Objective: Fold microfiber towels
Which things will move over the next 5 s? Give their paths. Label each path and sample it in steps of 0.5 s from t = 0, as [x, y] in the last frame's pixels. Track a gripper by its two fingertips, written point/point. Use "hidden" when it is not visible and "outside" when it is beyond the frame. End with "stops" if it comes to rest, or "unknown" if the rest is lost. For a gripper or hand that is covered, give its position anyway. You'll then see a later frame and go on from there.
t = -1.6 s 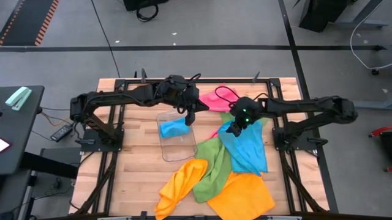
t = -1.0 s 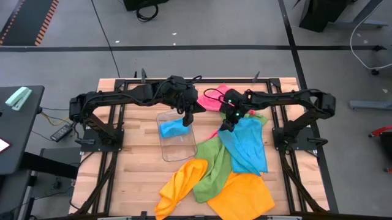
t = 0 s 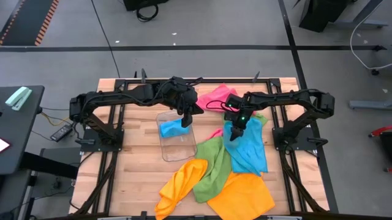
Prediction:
robot's right gripper: [231, 141]/[232, 139] [237, 147]/[237, 144] [236, 149]/[237, 147] [236, 148]/[237, 147] [245, 137]/[245, 136] [244, 135]/[245, 134] [246, 142]/[248, 140] [240, 147]/[244, 146] [236, 144]/[240, 143] [236, 141]/[238, 141] [241, 139]/[241, 139]

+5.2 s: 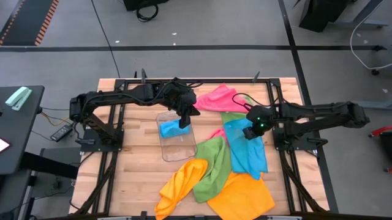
robot's left gripper: [200, 114]/[200, 115] [202, 112]/[202, 113] [202, 112]/[202, 113] [202, 112]/[202, 113] [203, 114]/[203, 115] [209, 134]/[209, 136] [223, 147]/[224, 149] [226, 152]/[226, 153] [227, 141]/[227, 142] [226, 144]/[226, 146] [233, 143]/[233, 148]
robot's right gripper: [246, 137]/[246, 137] [258, 131]/[258, 131] [261, 128]/[261, 128] [263, 126]/[263, 126] [262, 127]/[265, 126] [254, 129]/[259, 127] [249, 136]/[251, 131] [247, 139]/[247, 134] [242, 135]/[244, 131] [240, 139]/[242, 136] [246, 148]/[247, 143]

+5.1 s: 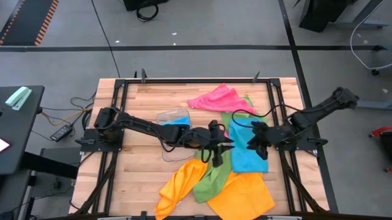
robot's left gripper: [235, 142]/[235, 147] [241, 143]/[242, 149] [236, 142]/[237, 149] [234, 151]/[231, 159] [234, 154]/[230, 163] [235, 155]/[230, 164] [237, 160]/[231, 168] [238, 160]/[232, 168] [241, 163]/[237, 168] [239, 166]/[238, 168] [243, 160]/[243, 160]
robot's right gripper: [247, 148]/[248, 144] [254, 148]/[254, 144] [255, 139]/[255, 134] [255, 139]/[255, 135] [255, 139]/[255, 135] [253, 140]/[254, 136] [253, 141]/[254, 137] [253, 143]/[254, 139] [254, 144]/[254, 140] [255, 145]/[256, 141] [257, 151]/[257, 145]

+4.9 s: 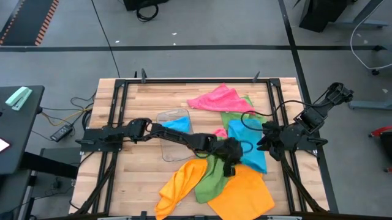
blue microfiber towel: [248, 144] [247, 145] [247, 145] [246, 145] [246, 145] [248, 150] [252, 160] [253, 163] [248, 161] stops
robot's left gripper: [242, 161]/[242, 162] [243, 162]/[243, 163] [244, 159]/[244, 160] [244, 159]/[244, 159] [243, 159]/[243, 160] [241, 163]/[241, 164] [238, 175]/[238, 176] [239, 167]/[239, 167] [237, 155]/[237, 156] [235, 152]/[235, 153] [235, 150]/[235, 151]
robot's right gripper: [257, 149]/[257, 145] [255, 159]/[256, 148] [255, 165]/[256, 154] [254, 169]/[256, 158] [256, 168]/[257, 162] [261, 172]/[261, 172] [270, 184]/[270, 184] [268, 175]/[268, 175] [264, 166]/[264, 165] [265, 160]/[265, 160] [265, 159]/[265, 159]

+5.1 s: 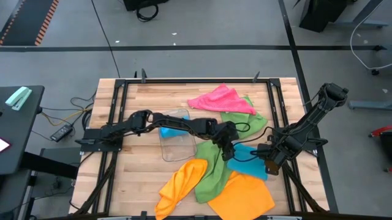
robot's left gripper: [234, 150]/[234, 151] [233, 148]/[233, 149] [230, 150]/[230, 151] [232, 157]/[232, 159] [237, 161]/[237, 164] [235, 164]/[234, 173] [242, 160]/[243, 170] [241, 159]/[242, 169] [233, 155]/[234, 163] [226, 148]/[226, 154] [219, 146]/[219, 152]
robot's right gripper: [265, 159]/[265, 159] [264, 158]/[264, 157] [262, 154]/[262, 153] [265, 159]/[265, 152] [266, 160]/[267, 151] [269, 168]/[268, 159] [270, 165]/[269, 155] [264, 167]/[263, 157] [256, 172]/[255, 162] [239, 172]/[240, 160] [240, 174]/[243, 159]

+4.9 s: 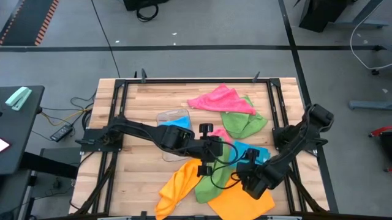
blue microfiber towel: [249, 157] [249, 157] [248, 156] [248, 156] [248, 155] [248, 155] [248, 155] [248, 155] [251, 161] [255, 167] [255, 172]
robot's right gripper: [239, 174]/[242, 159] [245, 172]/[248, 158] [242, 172]/[244, 158] [245, 164]/[249, 152] [245, 160]/[249, 148] [244, 161]/[248, 150] [245, 162]/[248, 153] [247, 162]/[248, 161] [249, 162]/[249, 162] [256, 172]/[256, 171] [255, 169]/[255, 169]

